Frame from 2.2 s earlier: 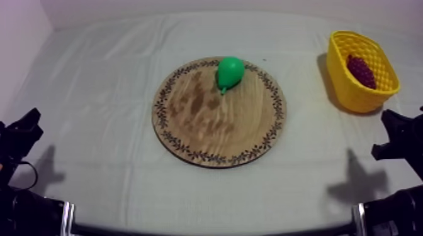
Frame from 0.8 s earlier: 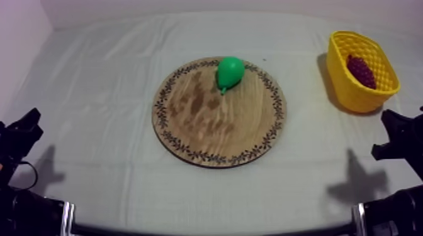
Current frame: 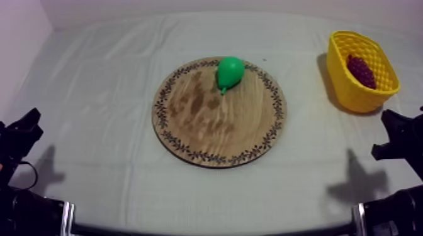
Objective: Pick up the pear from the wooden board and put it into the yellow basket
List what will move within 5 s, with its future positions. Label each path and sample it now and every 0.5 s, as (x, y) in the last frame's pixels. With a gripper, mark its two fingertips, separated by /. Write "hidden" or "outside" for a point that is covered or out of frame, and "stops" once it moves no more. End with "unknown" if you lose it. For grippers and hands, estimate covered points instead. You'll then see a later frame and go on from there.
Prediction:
robot's right gripper: (387, 116)/(387, 116) (387, 116)/(387, 116) (388, 113)/(388, 113) (401, 80)/(401, 80) (383, 0)/outside outside outside outside (254, 22)/(255, 22) (233, 29)/(276, 19) (218, 39)/(270, 31)

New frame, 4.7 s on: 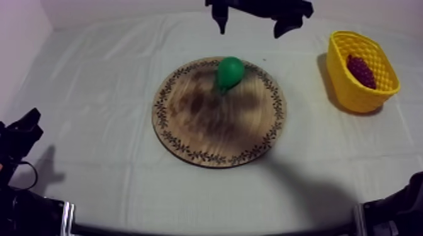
green plastic pear: (230, 73) (230, 73) (230, 73) (230, 73) (230, 74) (238, 64) (287, 31) (336, 30) (367, 57) (373, 73) (366, 78)
robot's right gripper: (225, 35)/(276, 24) (219, 36)/(270, 30) (216, 53)/(264, 46) (212, 67)/(254, 62) (215, 74)/(251, 69) (220, 69)/(248, 64) (270, 27)/(300, 22) (343, 16)/(370, 10) (363, 49)/(388, 45) (358, 73)/(386, 71) (350, 58)/(384, 56)

